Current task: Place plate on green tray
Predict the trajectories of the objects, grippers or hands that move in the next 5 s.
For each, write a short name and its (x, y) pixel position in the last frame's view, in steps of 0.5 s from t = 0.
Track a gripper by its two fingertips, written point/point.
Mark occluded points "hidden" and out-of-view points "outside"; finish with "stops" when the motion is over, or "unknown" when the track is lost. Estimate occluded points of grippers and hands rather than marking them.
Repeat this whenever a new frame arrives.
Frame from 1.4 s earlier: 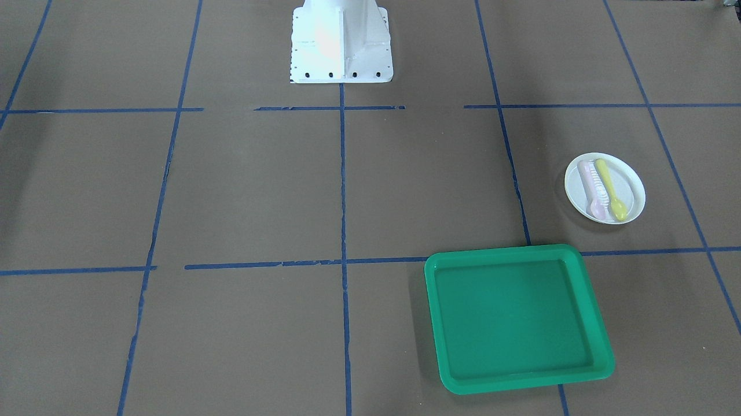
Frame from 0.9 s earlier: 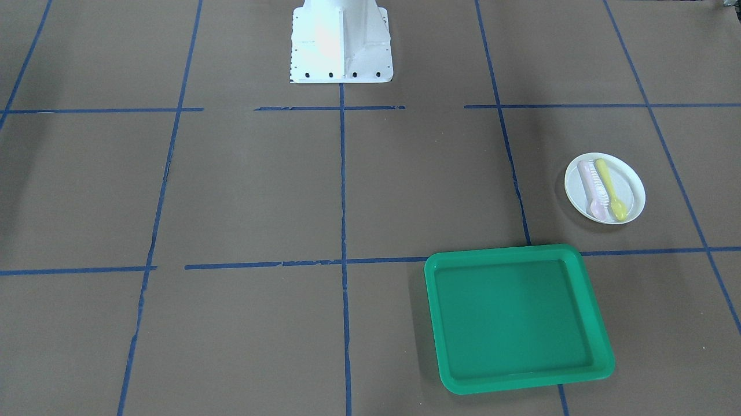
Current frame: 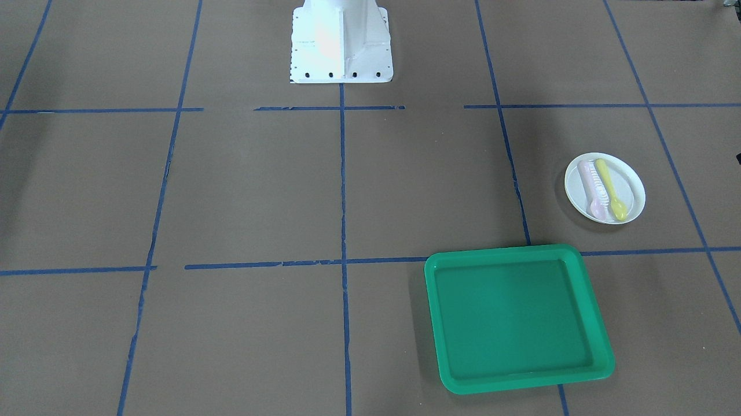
white plate: (604, 188) (604, 188) (604, 188) (604, 188) (604, 188) (603, 187) (602, 186) (605, 173) (607, 160) (598, 183) (585, 221)
yellow spoon: (611, 191) (611, 191) (611, 191) (611, 191) (611, 191) (610, 190) (609, 188) (611, 176) (613, 163) (604, 186) (591, 224)
pink spoon: (593, 192) (593, 192) (593, 192) (593, 192) (593, 192) (592, 191) (591, 190) (592, 177) (593, 164) (583, 188) (570, 226)
black gripper: outside outside outside (631, 172)/(628, 185) (628, 174)/(626, 187) (630, 177)/(629, 187) (634, 181)/(633, 187) (639, 169)/(638, 174) (644, 156)/(643, 161) (635, 179)/(635, 183) (622, 215)/(622, 220)

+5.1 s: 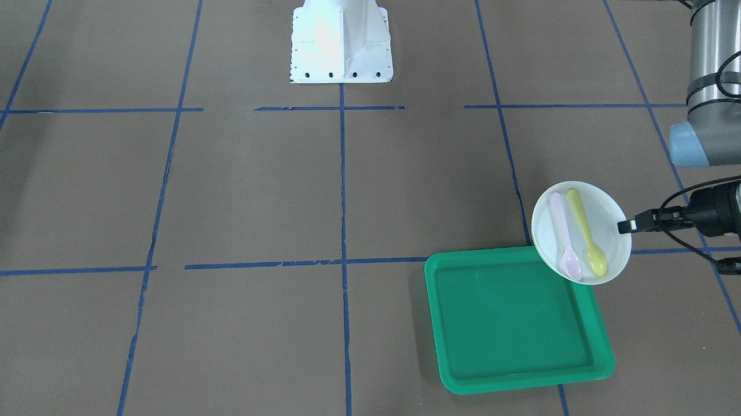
white plate: (581, 232) (557, 260) (534, 288) (521, 310) (515, 315) stops
yellow spoon: (587, 235) (564, 261) (541, 288) (528, 308) (516, 314) stops
pink spoon: (566, 237) (543, 266) (520, 295) (509, 319) (503, 324) stops
black gripper: (618, 225)/(618, 230) (593, 248)/(594, 253) (568, 270)/(569, 276) (552, 288)/(553, 294) (543, 291)/(545, 297) (553, 288)/(556, 294) (571, 281)/(574, 288) (621, 261)/(624, 268) outside outside outside

